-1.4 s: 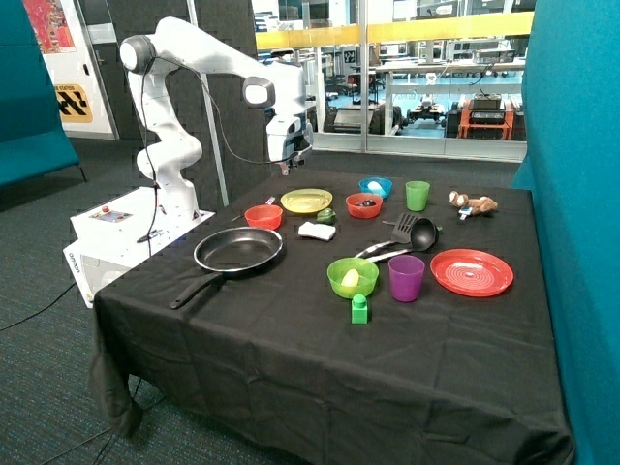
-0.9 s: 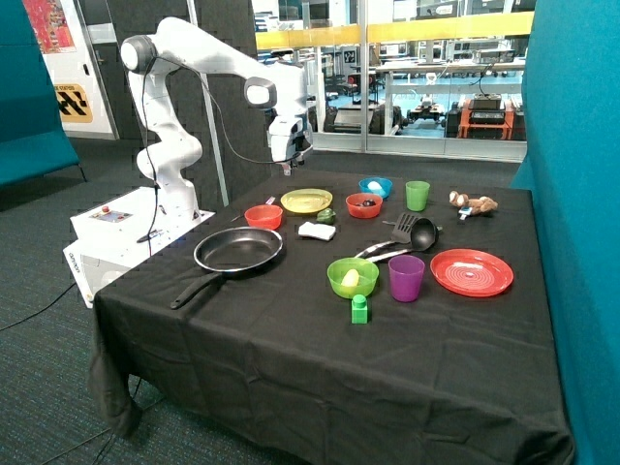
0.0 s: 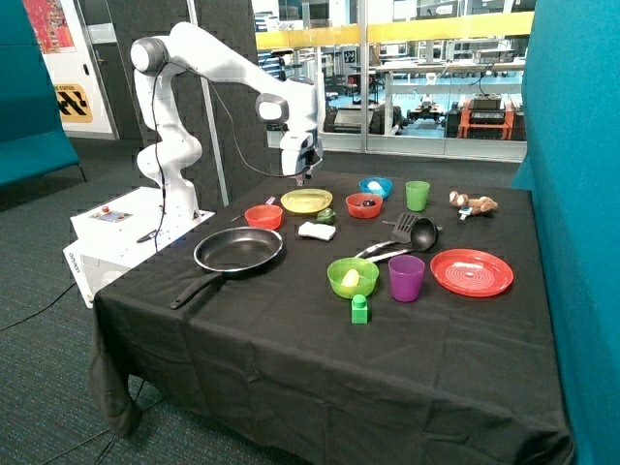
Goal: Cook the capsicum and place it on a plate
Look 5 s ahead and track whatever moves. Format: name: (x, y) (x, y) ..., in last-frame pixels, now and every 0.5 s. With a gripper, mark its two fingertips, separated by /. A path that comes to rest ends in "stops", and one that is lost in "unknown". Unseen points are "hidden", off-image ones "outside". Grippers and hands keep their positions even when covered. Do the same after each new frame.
gripper: (303, 185)/(309, 180) (306, 195)/(314, 189) (307, 202)/(318, 194) (311, 207)/(322, 198) (315, 209)/(326, 200) (318, 212)/(328, 203) (322, 214)/(331, 206) (322, 218)/(331, 209) (324, 220)/(333, 212) stops

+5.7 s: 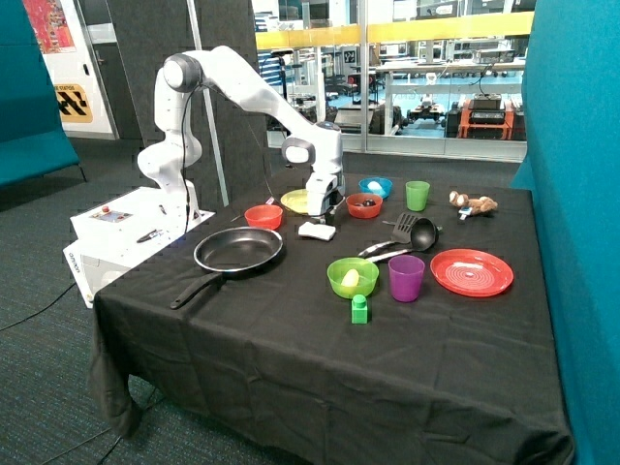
green capsicum: (326, 217) (322, 209) (305, 200) (285, 198) (263, 198) (251, 209) (243, 221) (239, 233) (241, 242) stops
gripper: (326, 222)/(332, 216) (320, 214)/(327, 208) (306, 204)/(313, 198) (284, 197)/(293, 192) (261, 202)/(272, 196) (245, 214)/(256, 208) (241, 226)/(250, 218) (233, 240)/(243, 232) (237, 248)/(247, 240) (242, 249)/(252, 241) (242, 249)/(252, 242)

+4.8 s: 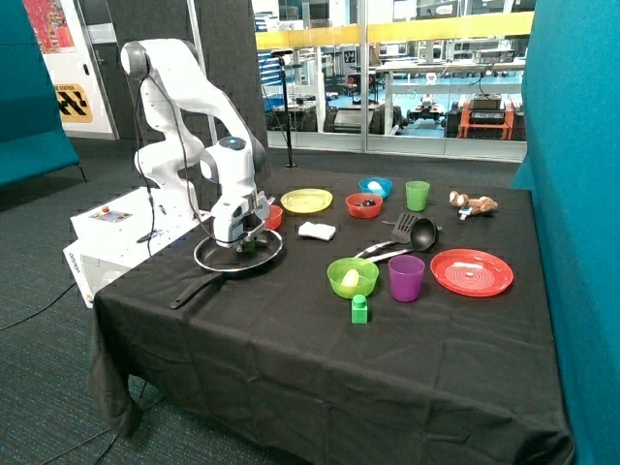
gripper: (242, 249)/(252, 241) (242, 249)/(252, 241) (242, 249)/(252, 241) (245, 248)/(257, 238) (244, 250)/(260, 238) (243, 247)/(259, 235) (243, 237)/(258, 225) (249, 221)/(263, 210) (262, 202)/(275, 193) (274, 188)/(286, 180) (287, 176)/(298, 169)

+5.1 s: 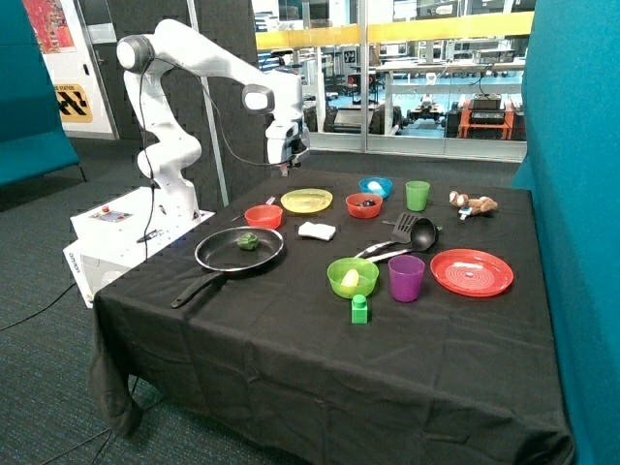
gripper: (288, 175)/(299, 168) (297, 173)/(306, 166) (294, 175)/(302, 169) (277, 180)/(281, 177) (261, 190)/(272, 183) (250, 200)/(264, 191) (237, 210)/(254, 200) (232, 220)/(249, 211) (229, 228)/(246, 219) (227, 234)/(245, 225) (230, 241)/(247, 231)

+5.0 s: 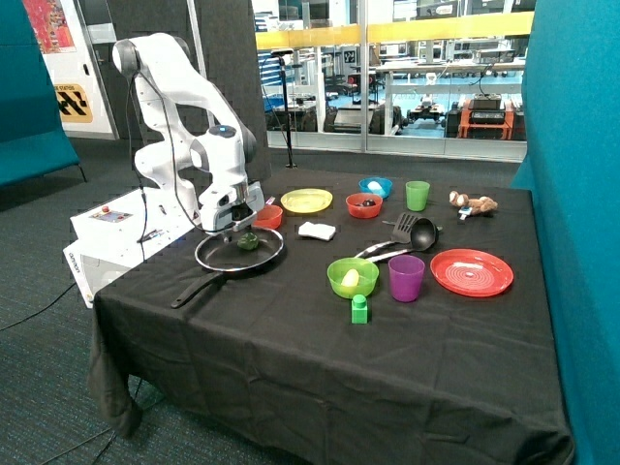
green capsicum: (248, 242) (248, 242) (248, 242) (248, 242) (248, 242) (248, 242) (248, 242) (248, 237) (248, 230) (251, 216) (258, 202)
gripper: (230, 241)/(247, 231) (235, 243)/(251, 233) (237, 243)/(254, 233) (238, 244)/(254, 234) (239, 246)/(255, 236) (244, 246)/(256, 239) (245, 246)/(256, 239) (245, 243)/(256, 236) (244, 233)/(255, 226) (247, 221)/(257, 214) (255, 208)/(264, 201)

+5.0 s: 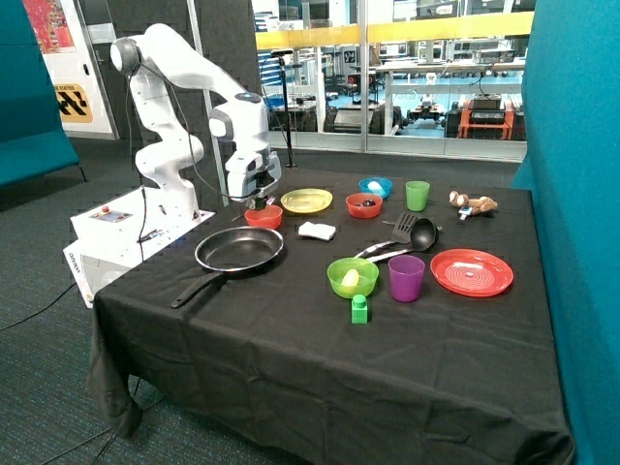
green capsicum: (258, 202) (264, 193) (270, 185) (279, 179) (288, 176) (296, 178) (302, 184) (306, 191) (309, 196) stops
gripper: (255, 208)/(264, 201) (263, 198)/(270, 192) (271, 190)/(277, 185) (283, 182)/(287, 177) (292, 179)/(294, 174) (301, 180)/(303, 176) (308, 187)/(309, 182) (312, 194)/(313, 189) (314, 199)/(315, 194) stops

